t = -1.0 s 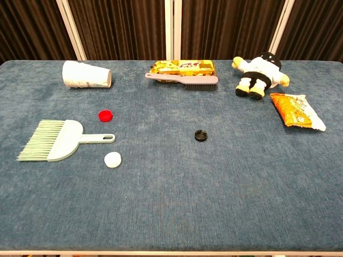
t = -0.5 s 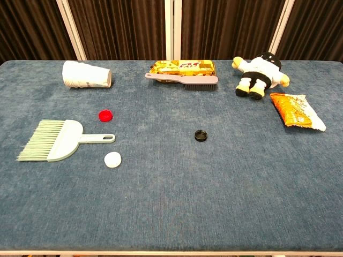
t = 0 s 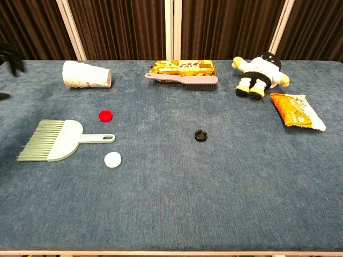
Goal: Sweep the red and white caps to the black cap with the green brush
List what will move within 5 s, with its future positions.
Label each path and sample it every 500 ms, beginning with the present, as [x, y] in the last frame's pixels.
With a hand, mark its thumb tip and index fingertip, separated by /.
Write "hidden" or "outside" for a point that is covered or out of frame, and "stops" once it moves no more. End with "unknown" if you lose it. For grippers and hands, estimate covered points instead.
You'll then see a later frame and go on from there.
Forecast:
green brush: [63, 140] [63, 140] [63, 140] [63, 140] [64, 140] [65, 135] [71, 119] [82, 94] [111, 101] [155, 113] [182, 122]
red bottle cap: [106, 116] [106, 116] [106, 116] [106, 116] [106, 116] [106, 116] [106, 116] [106, 116] [111, 117] [153, 124] [184, 136]
five-fingered robot hand: [8, 96]/[15, 75] [67, 126]/[74, 108] [83, 145]/[89, 126] [85, 147]/[88, 131] [88, 144]/[88, 132] [89, 140]/[88, 127] [94, 116]/[93, 105] [96, 80]/[93, 71] [123, 87]/[120, 78] [171, 100]/[169, 90] [202, 110]/[200, 100]

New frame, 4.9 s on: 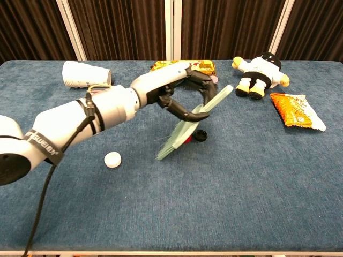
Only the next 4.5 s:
green brush: [187, 126] [148, 100] [105, 111] [97, 126] [107, 139] [142, 134] [177, 127] [197, 119] [150, 90] [91, 123]
white bottle cap: [113, 160] [113, 160] [113, 160] [113, 160] [113, 160] hidden hidden [185, 144] stops
five-fingered robot hand: [208, 114]/[206, 104] [162, 84]/[160, 72] [121, 94]/[115, 83] [114, 110]/[108, 99] [124, 124]/[117, 113] [162, 121]/[155, 110] [200, 116]/[192, 105] [221, 109]/[213, 98] [176, 82]/[169, 68] [114, 123]/[115, 111]

